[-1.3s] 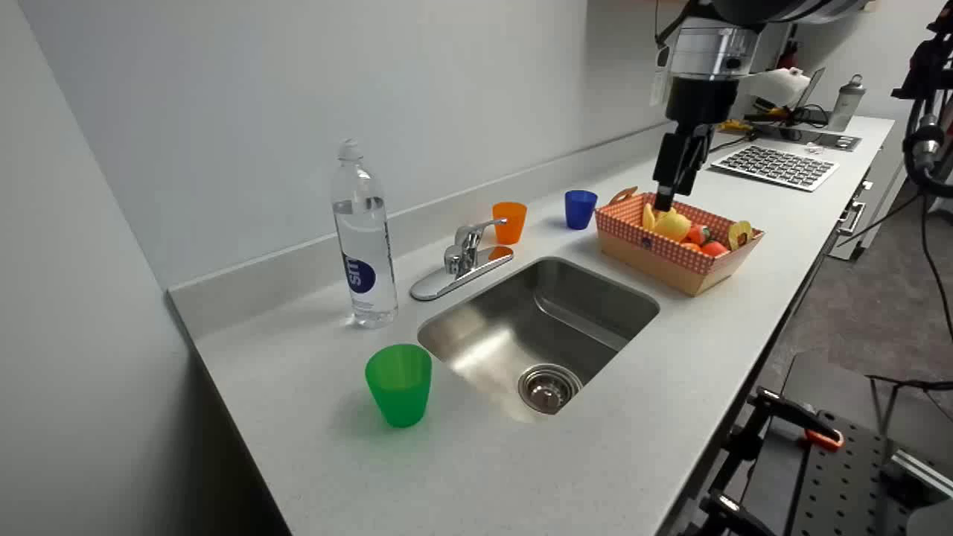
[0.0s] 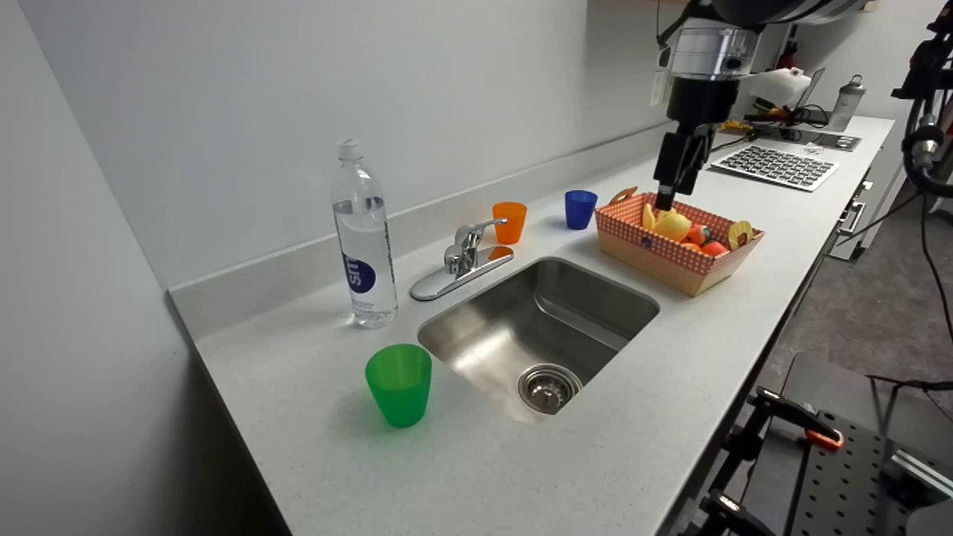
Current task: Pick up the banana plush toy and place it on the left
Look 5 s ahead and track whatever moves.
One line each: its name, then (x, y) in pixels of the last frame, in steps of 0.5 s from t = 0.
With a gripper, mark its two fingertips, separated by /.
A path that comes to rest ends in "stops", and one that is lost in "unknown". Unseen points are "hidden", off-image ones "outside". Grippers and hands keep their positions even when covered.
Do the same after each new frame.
yellow banana plush toy: (664, 228) (664, 228) (664, 228) (664, 228) (664, 228) (657, 220) (648, 213) (632, 217) (653, 251) (685, 287) (694, 298)
basket with red checkered lining: (676, 243) (676, 243) (676, 243) (676, 243) (676, 243) (676, 243) (673, 243) (658, 246) stops
red and orange plush fruits: (695, 241) (695, 241) (695, 241) (695, 241) (695, 241) (695, 241) (691, 241) (676, 240) stops
black robot gripper: (661, 210)/(685, 194) (668, 202)/(693, 189) (676, 197)/(707, 186) (669, 212)/(696, 204) (663, 228)/(685, 222) (659, 218)/(674, 211) (655, 209)/(662, 202) (645, 211)/(652, 202) (670, 242)/(674, 231) (705, 276)/(702, 262) (713, 283)/(704, 268)

